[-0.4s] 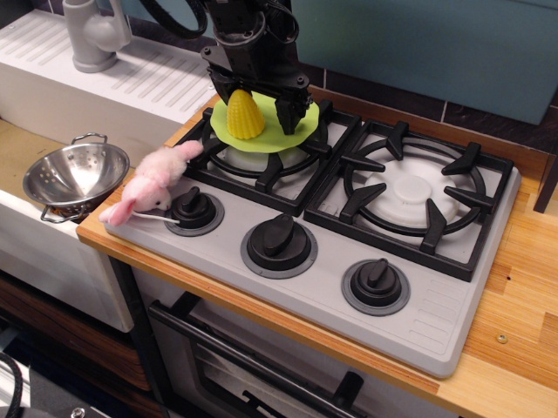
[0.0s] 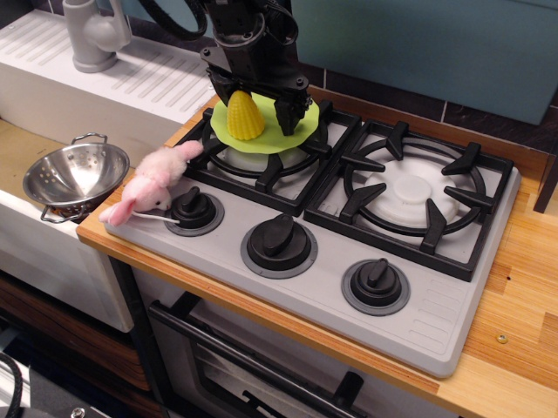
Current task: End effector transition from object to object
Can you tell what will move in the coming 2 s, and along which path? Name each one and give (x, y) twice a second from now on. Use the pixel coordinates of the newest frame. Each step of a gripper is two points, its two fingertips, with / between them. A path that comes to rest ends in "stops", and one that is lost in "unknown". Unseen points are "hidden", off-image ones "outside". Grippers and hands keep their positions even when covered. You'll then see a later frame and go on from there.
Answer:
black robot gripper: (234, 110)/(288, 135) (246, 92)/(300, 114) (236, 92)/(288, 113) (191, 119)/(242, 141) (145, 146)/(196, 170)

